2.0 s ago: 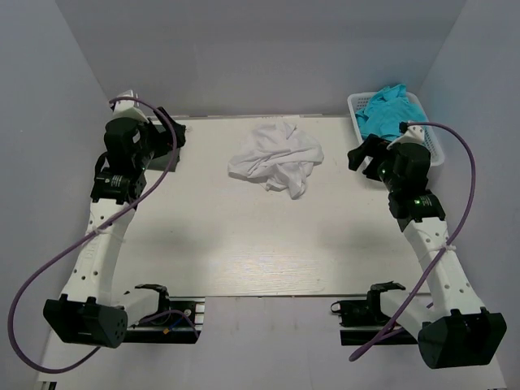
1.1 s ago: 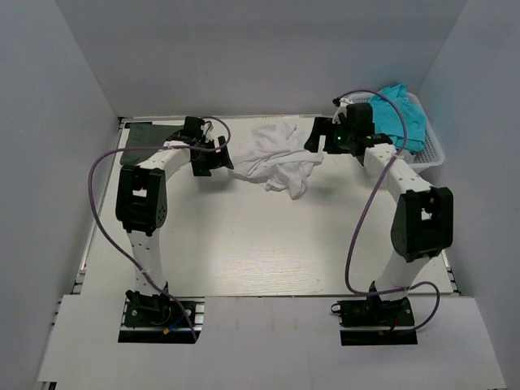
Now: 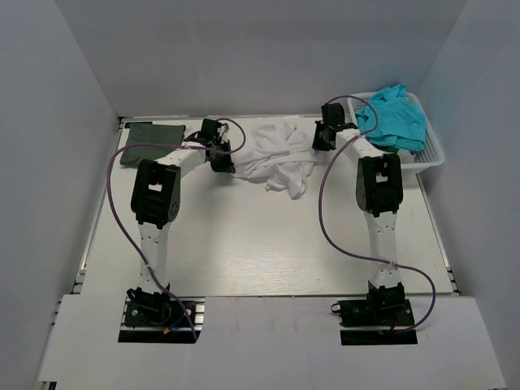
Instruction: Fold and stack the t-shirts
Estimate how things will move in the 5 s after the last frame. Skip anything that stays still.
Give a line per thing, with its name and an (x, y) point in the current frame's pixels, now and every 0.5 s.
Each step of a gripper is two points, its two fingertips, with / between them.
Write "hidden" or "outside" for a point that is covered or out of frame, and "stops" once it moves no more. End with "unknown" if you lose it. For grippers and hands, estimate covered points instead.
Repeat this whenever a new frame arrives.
white t-shirt: (277, 158) (282, 141) (270, 146) (272, 191) (274, 222) (273, 222) (270, 216) (268, 211) stops
robot's left gripper: (234, 171)/(234, 171) (218, 125)/(218, 125) (165, 105)/(165, 105) (145, 123)/(145, 123) (177, 184)/(198, 174) (204, 182)/(227, 172) (219, 212)/(241, 204) (205, 201)/(228, 192) (242, 186)/(268, 189) (264, 227)/(289, 236) (271, 235)/(280, 238)
robot's right gripper: (317, 148)/(317, 148) (334, 114)/(334, 114) (371, 96)/(371, 96) (369, 119)/(369, 119) (305, 173)/(324, 177) (315, 177)/(336, 182) (314, 219)/(333, 227) (304, 193)/(323, 201) (325, 174)/(347, 182) (339, 192)/(362, 203) (343, 196)/(366, 207)

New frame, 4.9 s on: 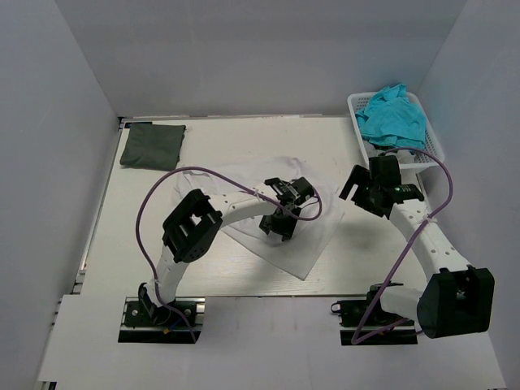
white t-shirt: (267, 208) (267, 208) (269, 208) (267, 207) (268, 204) (280, 180) (273, 150) (275, 178) (276, 240) (276, 249) (276, 249)
robot's left gripper: (269, 233)/(284, 239) (273, 231)/(273, 231) (245, 176)/(245, 176) (219, 167)/(219, 167) (215, 164)/(215, 164) (198, 135)/(198, 135) (142, 104)/(142, 104) (145, 102)/(145, 102) (203, 193)/(203, 193) (199, 188)/(199, 188) (199, 189)/(199, 189)
robot's right gripper: (342, 196)/(366, 207) (342, 198)/(365, 209) (337, 184)/(359, 194) (333, 182)/(350, 189) (333, 182)/(333, 182) (361, 128)/(361, 128) (416, 101)/(416, 101) (413, 105)/(413, 105) (329, 192)/(342, 195) (330, 204)/(350, 209) (334, 216)/(343, 218)

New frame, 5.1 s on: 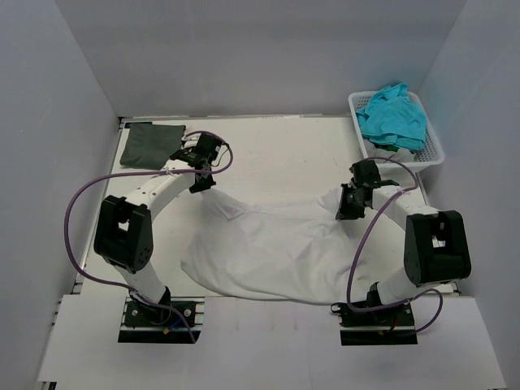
white t-shirt: (276, 249) (274, 230) (278, 162) (268, 165) (268, 215) (265, 253) (265, 252) (265, 252) (268, 229) (263, 205) (262, 201)
robot's left gripper: (199, 189)/(199, 189) (193, 168)/(193, 168) (142, 115)/(142, 115) (65, 100)/(65, 100) (139, 87)/(139, 87) (184, 159)/(202, 154) (178, 173)/(204, 164) (182, 211)/(205, 202) (198, 170)/(220, 164) (206, 142)/(227, 139) (173, 215)/(199, 205)
robot's right gripper: (338, 217)/(338, 217) (347, 186)/(347, 186) (387, 131)/(387, 131) (436, 118)/(436, 118) (384, 118)/(384, 118) (326, 170)/(349, 173) (319, 182)/(340, 184) (303, 200)/(324, 204) (315, 175)/(336, 182) (314, 161)/(335, 167) (323, 194)/(346, 201)

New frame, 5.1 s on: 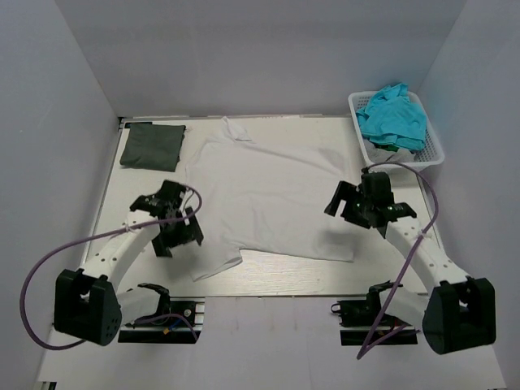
white t-shirt: (262, 201) (262, 201) (262, 202) (262, 202) (262, 202) (262, 202) (265, 196) (266, 189) (263, 182) (263, 179) (263, 178)
robot's left gripper: (173, 254)/(199, 243) (184, 279)/(204, 266) (191, 280)/(198, 275) (194, 273)/(194, 273) (194, 272)/(194, 272) (197, 265)/(197, 265) (206, 230)/(206, 230) (212, 193)/(212, 193) (207, 172)/(207, 172) (208, 166)/(208, 166) (210, 163)/(210, 163)
robot's right gripper: (326, 210)/(348, 218) (330, 221)/(352, 232) (333, 226)/(355, 237) (332, 244)/(355, 256) (334, 255)/(354, 266) (346, 259)/(346, 259) (339, 248)/(339, 248) (338, 216)/(338, 216) (341, 202)/(341, 202) (344, 205)/(344, 205) (342, 200)/(347, 204)

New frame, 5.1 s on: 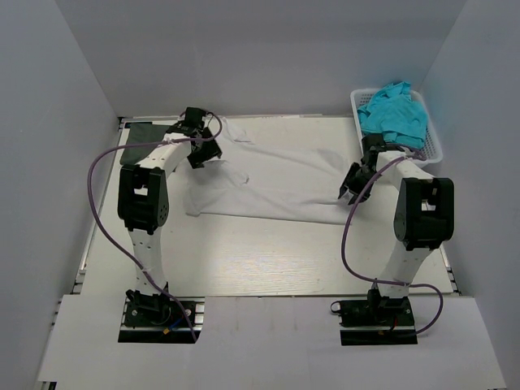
white t-shirt: (263, 178) (263, 178) (264, 182) (266, 205) (267, 219) stops
robot's left gripper: (203, 165)/(218, 157) (195, 173)/(217, 161) (198, 209)/(219, 197) (183, 244)/(206, 231) (173, 227)/(197, 213) (190, 176)/(213, 165) (212, 155)/(233, 147) (221, 149)/(236, 145) (227, 154)/(227, 154) (224, 158)/(224, 158) (221, 160)/(221, 160)
robot's right gripper: (340, 197)/(350, 203) (327, 180)/(347, 191) (311, 200)/(331, 209) (319, 220)/(339, 231) (322, 230)/(345, 237) (326, 229)/(349, 237) (334, 192)/(358, 199) (346, 192)/(371, 201) (345, 188)/(368, 198) (340, 173)/(359, 185) (346, 187)/(358, 194)

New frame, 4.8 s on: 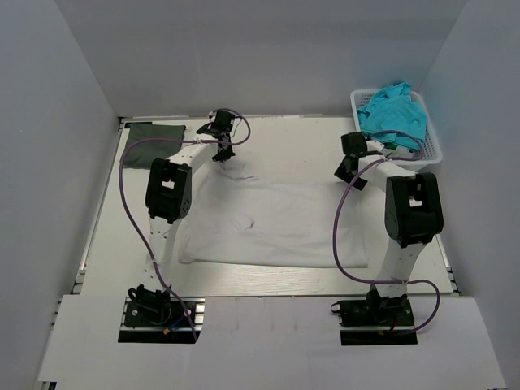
white t-shirt: (268, 221) (269, 222) (274, 219) (276, 232) (278, 233) (278, 233) (278, 235) (277, 239) (274, 230) (275, 201) (269, 201)
robot's left gripper: (223, 159)/(223, 159) (221, 157)/(221, 157) (212, 166)/(212, 166) (203, 210)/(203, 210) (189, 254)/(212, 241) (203, 236)/(226, 223) (207, 237)/(228, 224) (204, 237)/(226, 224) (204, 217)/(226, 207) (244, 143)/(262, 135) (266, 134)/(279, 124)
robot's right gripper: (344, 178)/(357, 186) (353, 190)/(353, 190) (352, 179)/(352, 179) (354, 193)/(354, 193) (347, 210)/(370, 220) (333, 201)/(356, 209) (320, 221)/(343, 225) (349, 222)/(373, 231) (320, 215)/(340, 220) (288, 244)/(305, 241) (259, 268)/(272, 254)

